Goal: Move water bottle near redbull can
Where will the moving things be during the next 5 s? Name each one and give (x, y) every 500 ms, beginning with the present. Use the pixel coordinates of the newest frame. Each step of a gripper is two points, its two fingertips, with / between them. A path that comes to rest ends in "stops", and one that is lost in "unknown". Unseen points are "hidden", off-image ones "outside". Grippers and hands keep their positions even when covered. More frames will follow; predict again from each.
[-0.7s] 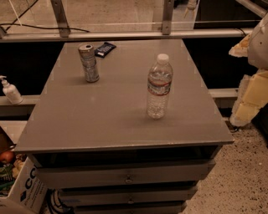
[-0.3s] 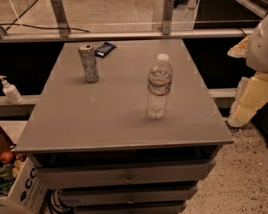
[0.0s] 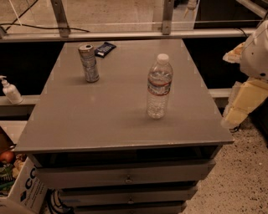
clear plastic water bottle: (159, 87) (159, 87) (159, 87) (159, 87) (159, 87) (159, 87) (159, 85) (157, 81) (150, 70) (143, 62) (135, 60)
robot gripper: (225, 125)/(224, 59) (212, 123)/(217, 62) (196, 119)/(205, 64) (180, 115)/(193, 66) (168, 110)/(182, 67) (156, 104)/(170, 67) (150, 94)/(161, 69) (146, 84)/(155, 67) (139, 73)/(149, 56) (132, 66)/(142, 49) (125, 63)/(134, 48)

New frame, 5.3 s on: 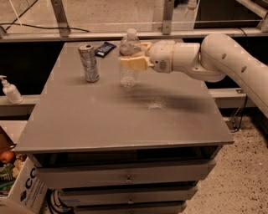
clear plastic water bottle: (130, 59) (121, 53) (113, 50) (108, 54) (103, 57) stops
robot gripper: (120, 62)/(129, 47) (112, 55)/(120, 41) (103, 53)/(111, 39) (99, 56)/(106, 42) (94, 59)/(101, 46) (93, 60)/(100, 47) (93, 60)/(100, 47) (94, 61)/(101, 47) (94, 63)/(102, 46) (99, 75)/(110, 45) (106, 76)/(118, 47)

